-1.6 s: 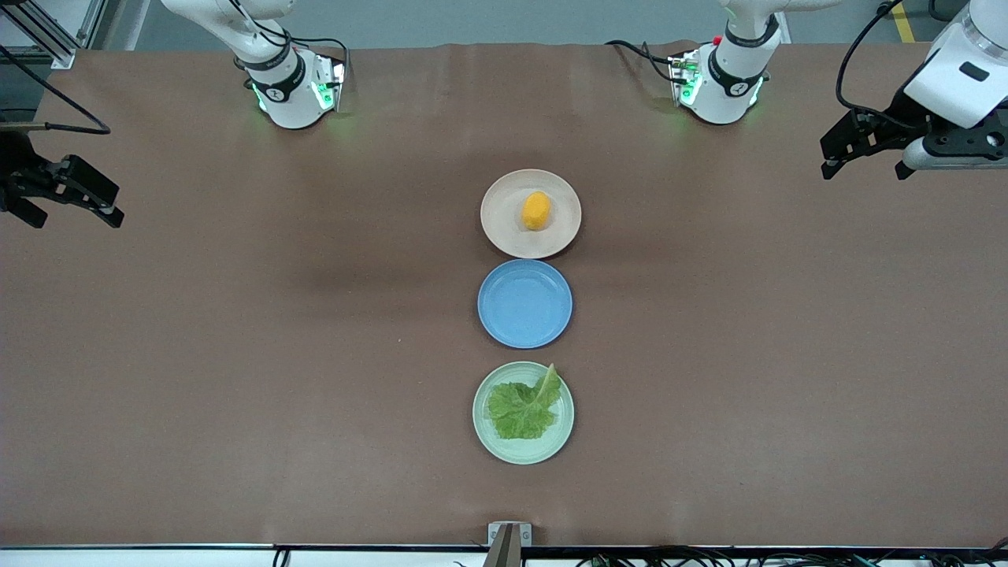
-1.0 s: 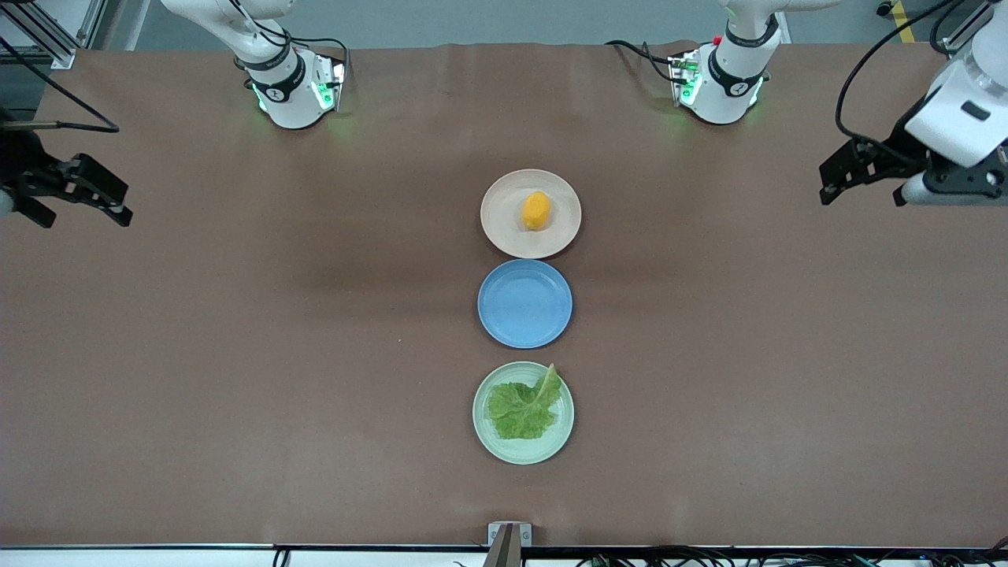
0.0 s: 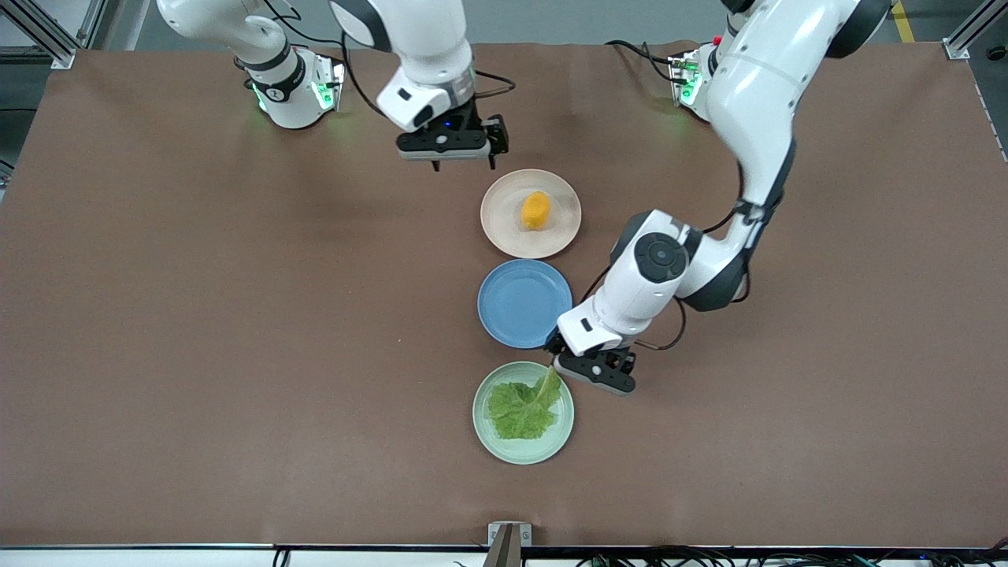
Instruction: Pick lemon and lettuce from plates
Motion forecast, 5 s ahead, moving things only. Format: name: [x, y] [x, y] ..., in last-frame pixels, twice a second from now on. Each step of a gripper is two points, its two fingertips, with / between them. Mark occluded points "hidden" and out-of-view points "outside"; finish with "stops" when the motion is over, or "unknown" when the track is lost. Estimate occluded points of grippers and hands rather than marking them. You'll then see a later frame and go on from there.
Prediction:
yellow lemon: [537, 209] [536, 212] [535, 214] [535, 214] [535, 214] [536, 216] [529, 221] [396, 226] [248, 271] [186, 308] [192, 314]
green lettuce leaf: [523, 406] [518, 409] [512, 411] [562, 415] [676, 389] [709, 373] [727, 362] stops
robot's left gripper: [554, 361]/[598, 379] [526, 386]/[552, 397] [530, 394]/[533, 395] [575, 398]/[577, 399] [697, 367]/[700, 367] [739, 346]/[742, 346] [744, 338]/[747, 338] [752, 351]/[787, 352] [801, 331]/[860, 329] [801, 284]/[865, 281] [807, 260]/[873, 257]
robot's right gripper: [439, 167]/[490, 165] [484, 178]/[528, 180] [504, 201]/[545, 207] [513, 202]/[552, 209] [521, 201]/[557, 206] [526, 205]/[550, 209] [526, 214]/[552, 219] [394, 205]/[427, 211] [209, 257]/[243, 258] [168, 300]/[197, 302] [187, 302]/[213, 305]

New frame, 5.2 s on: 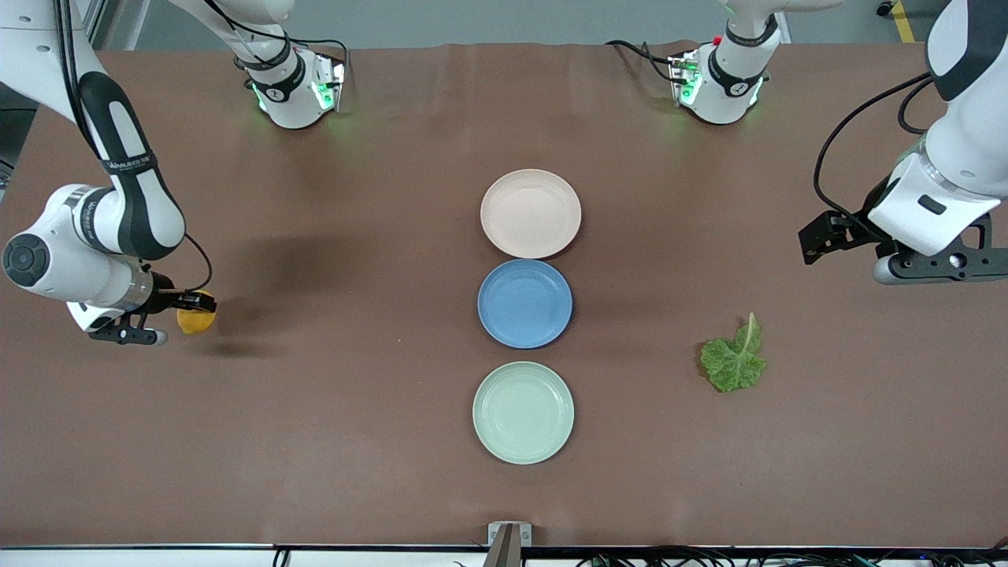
robot's left gripper: [809, 257]/[876, 255] [810, 249]/[878, 247] [816, 219]/[885, 216] [831, 182]/[897, 178] [834, 170]/[901, 169] [826, 176]/[893, 176] [821, 174]/[887, 174] [816, 173]/[882, 174] [810, 172]/[877, 174] [807, 182]/[873, 184] [805, 183]/[872, 185]
robot's right gripper: [185, 305]/[210, 307] [179, 312]/[204, 312] [178, 315]/[206, 315] [138, 293]/[183, 296] [134, 250]/[187, 256] [74, 222]/[138, 230] [32, 180]/[102, 188] stops

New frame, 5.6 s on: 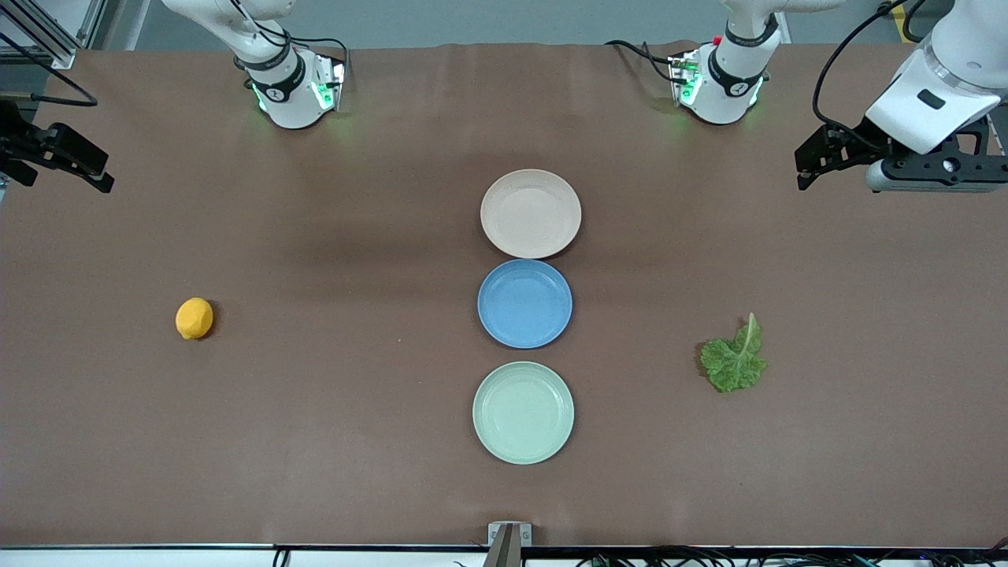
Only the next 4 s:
robot's left gripper: [803, 184]/[870, 187] [804, 189]/[870, 192] [817, 195]/[883, 195] [821, 195]/[887, 195] [823, 196]/[889, 196] [814, 207]/[878, 207] [802, 208]/[866, 210] [819, 209]/[884, 209] [822, 209]/[887, 209]
robot's right gripper: [37, 180]/[107, 186] [34, 187]/[105, 193] [41, 205]/[111, 209] [40, 205]/[111, 209] [39, 204]/[110, 207] [62, 186]/[131, 181] [64, 187]/[132, 181] [81, 189]/[142, 181] [72, 190]/[136, 184]

